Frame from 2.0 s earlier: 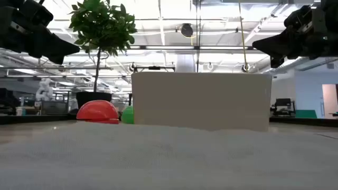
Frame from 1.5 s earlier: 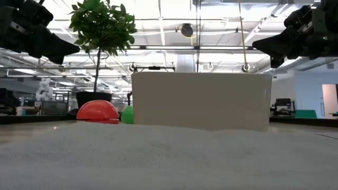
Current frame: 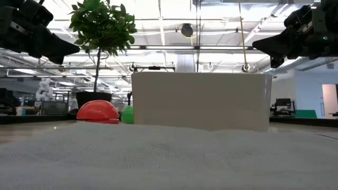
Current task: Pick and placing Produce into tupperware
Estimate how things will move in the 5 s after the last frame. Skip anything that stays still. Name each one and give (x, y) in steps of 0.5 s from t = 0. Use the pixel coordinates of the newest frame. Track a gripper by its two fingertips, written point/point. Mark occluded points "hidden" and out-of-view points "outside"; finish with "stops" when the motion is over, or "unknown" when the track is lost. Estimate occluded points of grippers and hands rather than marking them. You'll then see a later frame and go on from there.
robot's left gripper: (79, 50)/(78, 49) (79, 50)/(78, 49) (79, 51)/(78, 50) (82, 52)/(82, 52) (84, 21)/(84, 20) (89, 32)/(89, 32) (95, 52)/(95, 52) (96, 48)/(96, 48) (111, 40)/(111, 40) (133, 22)/(133, 22) (145, 23)/(145, 23)

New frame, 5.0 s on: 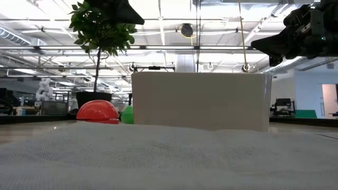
robot's left gripper: (145, 23)/(145, 23) (148, 27)/(148, 27) (143, 46)/(143, 46) (139, 48)/(139, 48) (139, 50)/(139, 49) (142, 51)/(141, 48) (142, 52)/(142, 48) (144, 74)/(141, 70) (151, 83)/(147, 81) (143, 93)/(139, 90) (137, 105)/(132, 104)
robot's right gripper: (251, 45)/(251, 45) (251, 45)/(251, 45) (251, 46)/(251, 46) (251, 46)/(251, 46) (251, 46)/(251, 46) (251, 46)/(251, 46) (251, 48)/(251, 48) (251, 51)/(251, 51) (251, 54)/(251, 54) stops

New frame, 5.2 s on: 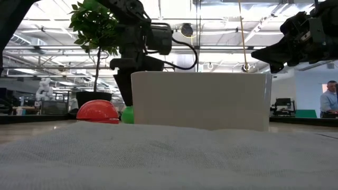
green toy produce: (132, 115) (132, 115) (132, 115) (132, 115) hidden hidden hidden (153, 58) (164, 47) (176, 41) (187, 37)
robot's left gripper: (135, 109)/(129, 108) (135, 118)/(129, 118) (134, 123)/(128, 123) (133, 123)/(129, 123) (133, 118)/(128, 119) (143, 100)/(139, 99) (148, 81)/(144, 78) (152, 66)/(148, 62) (161, 57)/(158, 52) (173, 45)/(169, 39) (185, 35)/(181, 26)

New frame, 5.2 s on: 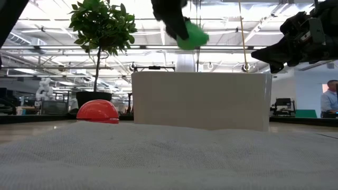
green toy produce: (192, 36) (190, 73) (189, 85) hidden hidden hidden hidden hidden hidden hidden hidden
robot's left gripper: (190, 49)/(186, 41) (189, 85)/(181, 80) (187, 97)/(177, 93) (180, 116)/(169, 114) (176, 124)/(165, 123) (177, 124)/(166, 123) (179, 123)/(165, 122) (180, 117)/(167, 116) (183, 79)/(173, 75) (181, 75)/(178, 76) (164, 91)/(164, 91)

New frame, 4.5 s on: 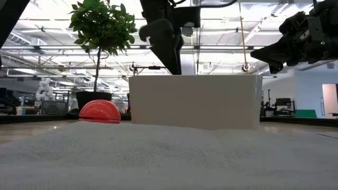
robot's left gripper: (181, 75)/(178, 76) (164, 91)/(164, 91) (157, 98)/(157, 98) (157, 99)/(157, 99) (161, 97)/(160, 97) (175, 56)/(174, 56) outside outside outside outside (115, 1)/(115, 0)

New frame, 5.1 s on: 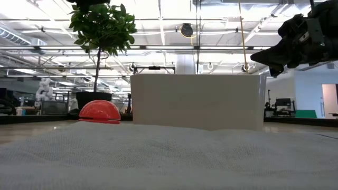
robot's left gripper: outside (101, 19)/(100, 19) (99, 37)/(99, 36) (94, 34)/(94, 34) (93, 35)/(92, 34) (93, 34)/(93, 34) (93, 34)/(93, 34) (93, 34)/(93, 34) (93, 34)/(93, 34) (93, 38)/(92, 38) (92, 40)/(92, 39)
robot's right gripper: (251, 59)/(251, 59) (250, 58)/(250, 58) (250, 58)/(250, 58) (250, 56)/(250, 56) (250, 57)/(250, 57) (238, 55)/(238, 55) (212, 46)/(212, 46) (194, 41)/(194, 41) (185, 51)/(185, 51) (189, 66)/(189, 66) (190, 72)/(189, 73)

